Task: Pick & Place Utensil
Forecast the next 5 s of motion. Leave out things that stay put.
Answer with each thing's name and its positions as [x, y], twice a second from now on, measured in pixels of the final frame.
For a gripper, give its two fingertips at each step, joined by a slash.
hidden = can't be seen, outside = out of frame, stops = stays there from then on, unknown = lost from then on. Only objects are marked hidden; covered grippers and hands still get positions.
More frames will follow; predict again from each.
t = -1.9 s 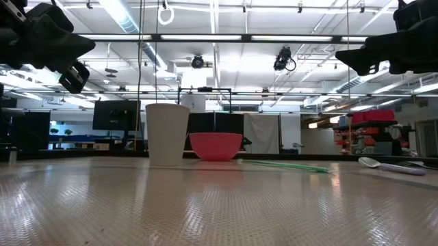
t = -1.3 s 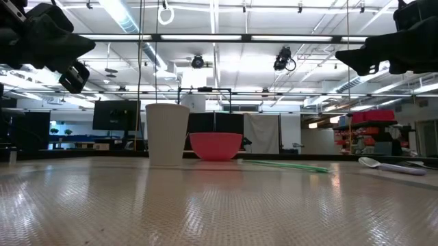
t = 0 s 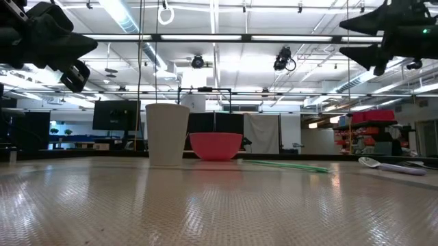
red plastic bowl: [216, 146] [216, 146] [216, 146] [216, 146] [216, 146] [216, 146] [216, 146] [216, 146] [216, 146] [220, 146] [230, 129]
robot's left gripper: [94, 46]/[94, 45] [103, 51]/[102, 50] [103, 51]/[103, 50] [110, 44]/[110, 44] [113, 50]/[113, 50] stops
robot's right gripper: [339, 25]/[340, 49] [329, 28]/[325, 57] [326, 13]/[326, 39] [289, 27]/[297, 45] [241, 59]/[249, 67] [219, 110]/[225, 109] [217, 138]/[222, 134] [213, 139]/[216, 136] [214, 139]/[216, 137] [214, 138]/[215, 138] [217, 125]/[217, 125]

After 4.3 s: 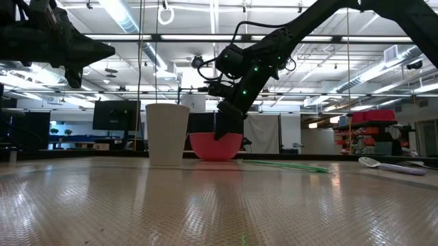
red plastic bowl: [216, 146] [226, 146] [237, 104] [227, 89] [218, 75] [195, 77] [191, 97] [200, 120] [201, 130] stops
robot's right gripper: [214, 138]/[215, 138] [215, 138]/[215, 138] [228, 93]/[228, 93] [236, 52]/[236, 52] [231, 25]/[231, 26] [190, 20]/[190, 22] [213, 67]/[212, 67] [215, 96]/[213, 97] [239, 45]/[224, 61] [309, 10]/[301, 24] [361, 107]/[381, 102]

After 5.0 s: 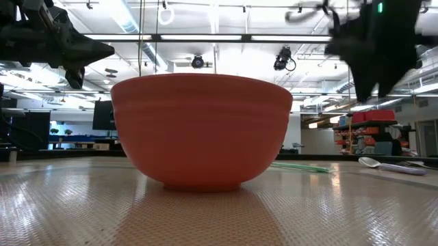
spoon with purple handle: [391, 167] [396, 167] [391, 167] [389, 168] [390, 169] [357, 108] [320, 81] [283, 66] [247, 52] [233, 82] [231, 96]
robot's right gripper: [361, 107]/[381, 102] [380, 170]/[407, 167] [377, 174]/[394, 172] [377, 173]/[387, 173] [380, 175]/[387, 174] [356, 114]/[360, 115] [292, 54]/[296, 59] [263, 56]/[268, 64] [215, 63]/[224, 71] [207, 106]/[218, 112] [197, 122]/[218, 133]

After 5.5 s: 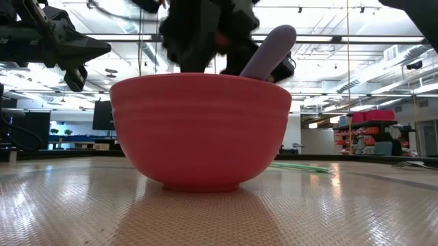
metal fork: [420, 165] [420, 165] [420, 165] [420, 165] [420, 165] [413, 167] [409, 167] [410, 167] [407, 160] [382, 111] [327, 31]
robot's right gripper: [191, 93]/[224, 112] [350, 49]/[361, 60] outside outside outside [425, 172]/[431, 173] [409, 169]/[423, 170] [402, 174]/[412, 175] [403, 174]/[407, 174] [362, 116]/[364, 116] [276, 47]/[279, 49]

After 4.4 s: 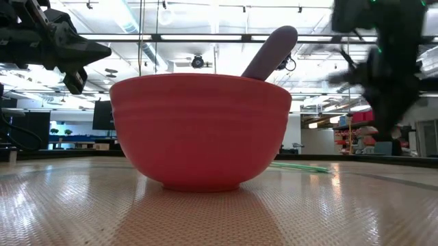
metal fork: [395, 131] [331, 29] [309, 39] [290, 50] [283, 61] [283, 72] [283, 75] stops
robot's right gripper: [380, 136]/[383, 136] [293, 54]/[296, 56] [242, 64]/[246, 67] [224, 89]/[228, 92] [205, 102]/[209, 105] [212, 108]/[216, 110] [216, 113]/[222, 117] [216, 113]/[221, 117] [216, 113]/[222, 116] [211, 110]/[223, 119] [204, 101]/[223, 115]

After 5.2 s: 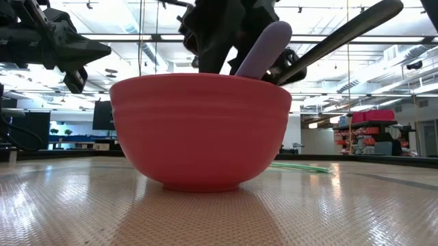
robot's left gripper: [108, 51]/[108, 50] [109, 54]/[109, 53] [110, 54]/[110, 53] [112, 65]/[112, 65] [116, 87]/[116, 86] [116, 109]/[117, 109] [119, 111]/[119, 111] [127, 115]/[127, 114] [144, 121]/[144, 121] [147, 121]/[147, 121] [139, 110]/[139, 110]
robot's right gripper: [205, 88]/[225, 103] [216, 5]/[232, 25] outside/[243, 7] [182, 46]/[207, 54] [200, 126]/[215, 121] [172, 125]/[188, 126] [158, 125]/[172, 126] [148, 108]/[162, 112] [148, 109]/[162, 113] [148, 106]/[162, 110] [170, 76]/[185, 84]

